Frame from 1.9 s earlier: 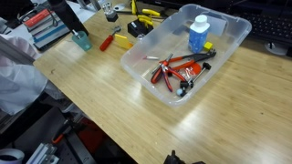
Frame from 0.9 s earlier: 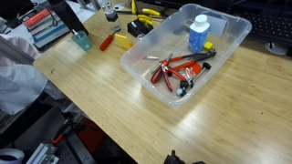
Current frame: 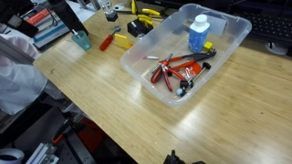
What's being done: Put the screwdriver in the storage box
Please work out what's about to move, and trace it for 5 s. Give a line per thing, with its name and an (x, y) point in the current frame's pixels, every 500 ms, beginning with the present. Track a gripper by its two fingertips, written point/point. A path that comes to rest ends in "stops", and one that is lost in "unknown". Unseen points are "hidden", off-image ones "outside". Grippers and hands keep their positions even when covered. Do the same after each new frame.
black robot gripper: (33, 36)/(36, 31) (42, 26)/(47, 22) (48, 26)/(57, 22) (53, 26)/(68, 21) (67, 31)/(83, 27) (82, 35)/(97, 32) (86, 34)/(101, 31) (88, 33)/(106, 33) (92, 37)/(109, 37) (92, 42)/(109, 42) (94, 45)/(109, 45)

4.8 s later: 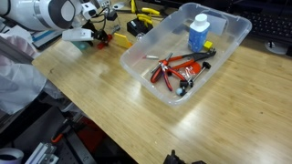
red-handled screwdriver: (107, 40) (107, 40) (107, 40) (105, 39) (104, 28) (103, 16) (106, 13) (112, 19) (115, 21) (125, 24) (145, 34)
black robot gripper: (92, 45)/(108, 45) (96, 46)/(112, 45) (99, 44)/(109, 44) (101, 43)/(108, 44) (100, 32)/(107, 33) (99, 21)/(106, 21) (103, 19)/(107, 17) (109, 26)/(111, 22) (112, 28)/(112, 23) (121, 33)/(121, 28) (139, 44)/(139, 38)

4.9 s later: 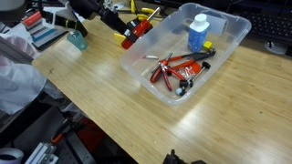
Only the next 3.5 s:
red-handled screwdriver: (141, 29) (156, 45) (169, 54) (173, 62) (177, 70) stops
black robot gripper: (135, 39)/(135, 34) (150, 55)/(150, 50) (164, 64)/(164, 59) (165, 68)/(167, 63) (167, 72)/(171, 68) (159, 52)/(162, 48) (142, 37)/(145, 33) (115, 34)/(118, 31)

